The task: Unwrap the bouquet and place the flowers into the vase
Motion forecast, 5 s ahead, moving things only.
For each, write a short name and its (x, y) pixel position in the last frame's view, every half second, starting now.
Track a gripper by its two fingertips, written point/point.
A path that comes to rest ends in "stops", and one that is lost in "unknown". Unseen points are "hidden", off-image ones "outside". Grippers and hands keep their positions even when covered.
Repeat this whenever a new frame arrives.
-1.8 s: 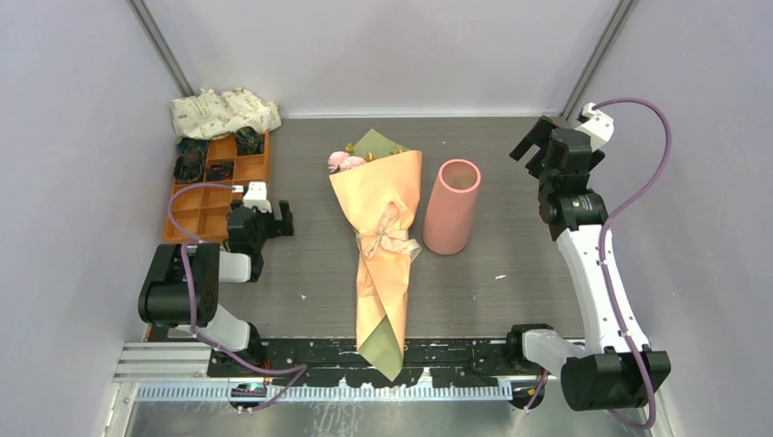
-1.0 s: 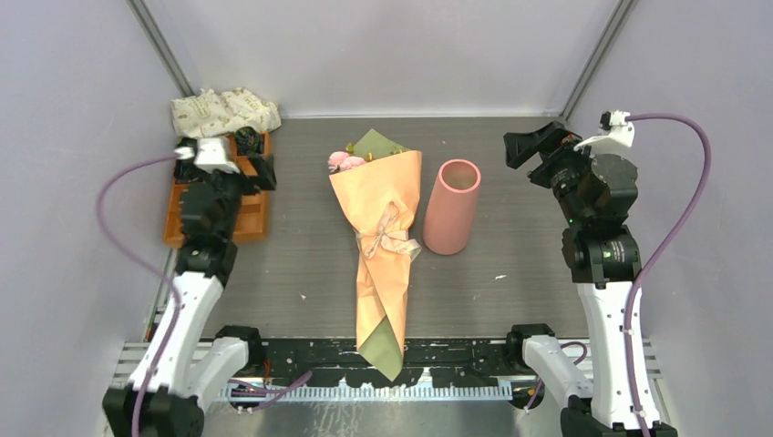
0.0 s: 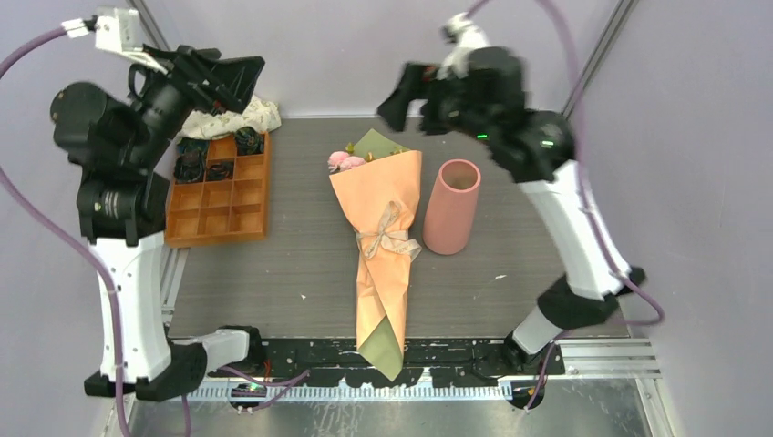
beige ribbon: (388, 238) (388, 238) hidden hidden (388, 238) hidden hidden hidden (389, 244) (391, 239) (404, 232)
robot's left gripper: (219, 51)/(259, 57) (167, 69)/(219, 61) (281, 92)/(311, 90) (291, 140)/(330, 145) (313, 186)/(344, 187) (328, 185)/(353, 186) (338, 187)/(360, 187) (344, 187)/(364, 187) (364, 206)/(379, 206) (366, 216)/(379, 216) (367, 216)/(379, 215)
robot's right gripper: (380, 111)/(420, 110) (342, 177)/(385, 158) (340, 213)/(380, 188) (351, 240)/(386, 218) (373, 267)/(407, 250) (383, 248)/(410, 239) (383, 252)/(403, 245) (396, 245)/(396, 245) (391, 239)/(391, 239) (388, 238)/(388, 238) (431, 207)/(431, 207)

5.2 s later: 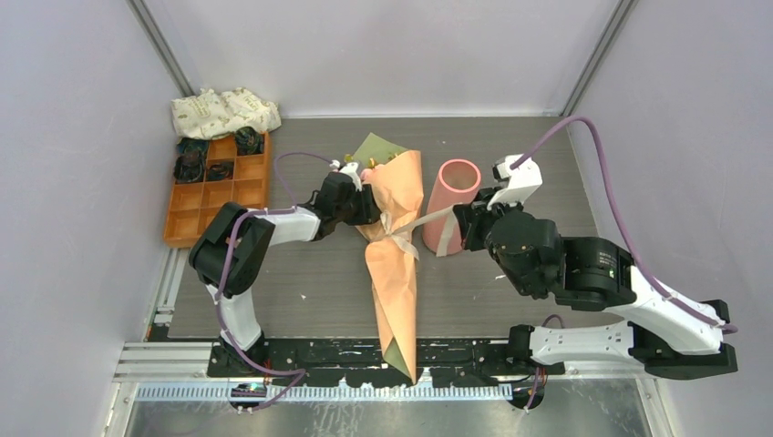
beige ribbon: (414, 229) (423, 255) (425, 274) (428, 278) (429, 279) (431, 281) (431, 282) (432, 284) (431, 283) (432, 280) (436, 270)
robot's right gripper: (457, 206)/(457, 206) (482, 231)/(503, 232) (418, 257)/(436, 253) (409, 246)/(423, 244) (406, 242)/(418, 240) (398, 249)/(413, 245) (397, 253)/(411, 250) (398, 262)/(407, 260) (407, 254)/(407, 254) (403, 240)/(403, 240) (413, 222)/(413, 222)

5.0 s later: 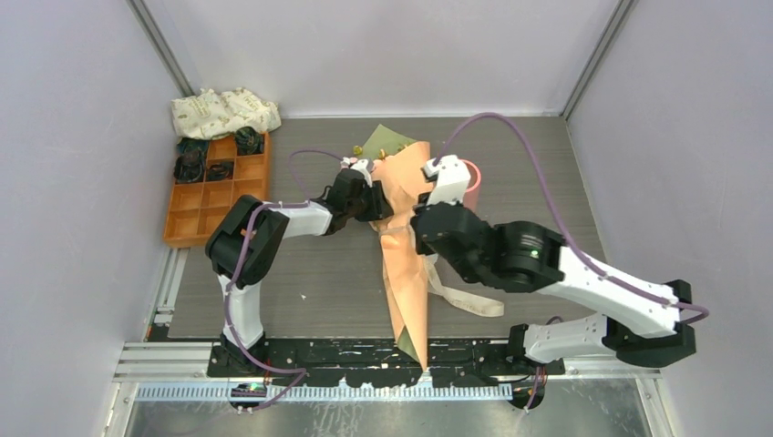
beige ribbon: (436, 269) (445, 256) (445, 254) (444, 253) (443, 252) (434, 257) (423, 268) (422, 274) (422, 274) (422, 265) (410, 252)
robot's left gripper: (380, 212)/(391, 212) (369, 210)/(383, 210) (369, 219)/(387, 229) (380, 226)/(397, 241) (383, 225)/(389, 229) (332, 198)/(339, 199) (345, 215)/(363, 221) (369, 236)/(388, 247) (365, 223)/(384, 238) (378, 227)/(382, 230) (327, 203)/(328, 203)
robot's right gripper: (415, 219)/(415, 219) (455, 221)/(455, 221) (462, 233)/(463, 233) (460, 233)/(460, 233) (454, 235)/(454, 235) (444, 241)/(444, 241) (418, 259)/(444, 254) (426, 255)/(451, 251) (423, 254)/(447, 251) (424, 253)/(447, 250) (415, 255)/(440, 251)

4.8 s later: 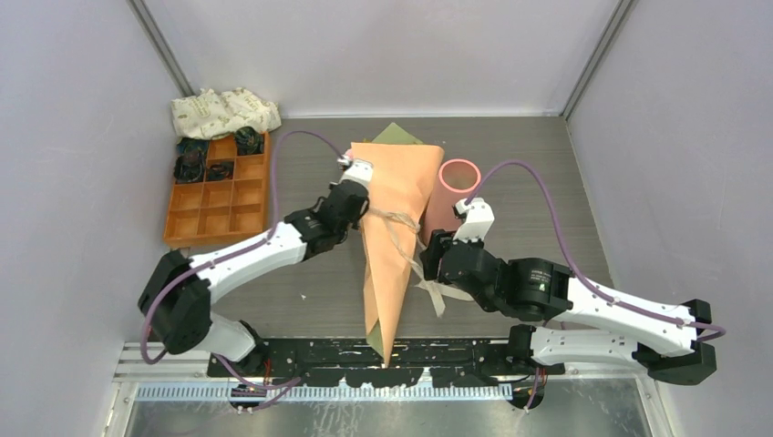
orange and green wrapping paper: (393, 227) (386, 228) (365, 225) (327, 224) (333, 246) (331, 245) (329, 240) (327, 235) (328, 233) (339, 244) (343, 245)
beige ribbon: (422, 258) (383, 240) (333, 229) (288, 221) (323, 242) (319, 245) (294, 256) (268, 267) (238, 278) (211, 301) (235, 296)
bunch of pink flowers: (382, 197) (376, 197) (358, 197) (314, 203) (314, 203) (315, 203) (319, 202) (322, 201) stops
robot's left gripper: (346, 205)/(347, 206) (293, 206)/(295, 206) (229, 201)/(232, 200) (196, 191)/(199, 190) (252, 216)/(254, 216) (242, 214)/(244, 213) (206, 212)/(209, 211) (161, 215)/(165, 213) (95, 235)/(100, 231) (79, 234)/(86, 229) (129, 202)/(161, 190)
robot's right gripper: (422, 254)/(445, 251) (397, 259)/(423, 253) (377, 257)/(402, 250) (365, 246)/(391, 239) (326, 214)/(352, 208) (324, 228)/(347, 222) (378, 228)/(383, 226) (413, 228)/(419, 227) (419, 233)/(427, 232) (418, 227)/(430, 226) (379, 223)/(402, 220)

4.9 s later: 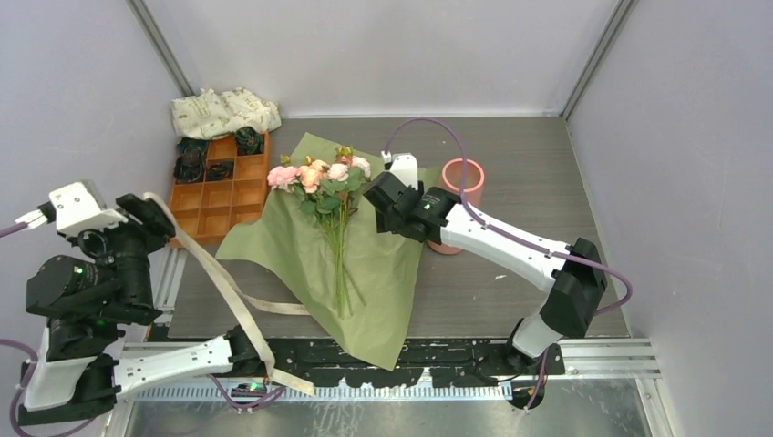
beige ribbon: (234, 298) (237, 281) (240, 265) (310, 230) (299, 238) (305, 227) (321, 202) (321, 224) (319, 230) (322, 222) (369, 179)
robot's left gripper: (124, 206)/(154, 194) (153, 187)/(194, 182) (157, 176)/(191, 173) (245, 81)/(299, 80) (185, 82)/(238, 74) (296, 67)/(331, 76) (323, 49)/(375, 71) (293, 103)/(320, 103) (201, 166)/(230, 152) (191, 198)/(224, 182) (198, 201)/(230, 185)
robot's right gripper: (387, 220)/(410, 217) (319, 255)/(338, 249) (296, 281)/(315, 274) (302, 285)/(320, 278) (306, 287)/(324, 280) (308, 288)/(327, 282) (308, 288)/(327, 282) (309, 288)/(327, 282) (313, 289)/(331, 282) (312, 275)/(332, 265) (347, 241)/(372, 232)

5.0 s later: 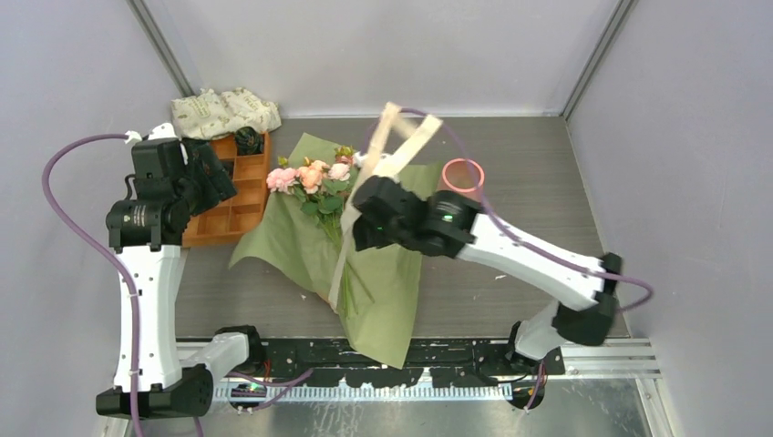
beige ribbon: (370, 179) (442, 247) (435, 294) (431, 313) (430, 321) (429, 328) stops
robot's left gripper: (199, 200)/(231, 184) (208, 195)/(239, 180) (239, 187)/(269, 177) (244, 182)/(274, 173) (212, 186)/(246, 173) (222, 192)/(256, 182) (223, 194)/(257, 185) stops
robot's right gripper: (356, 234)/(382, 225) (461, 215)/(489, 216) (477, 220)/(509, 223) (438, 258)/(465, 251) (361, 235)/(382, 228) (352, 223)/(365, 220) (341, 228)/(355, 225) (351, 230)/(354, 229) (367, 237)/(370, 236) (362, 233)/(376, 229) (375, 229)/(385, 227)

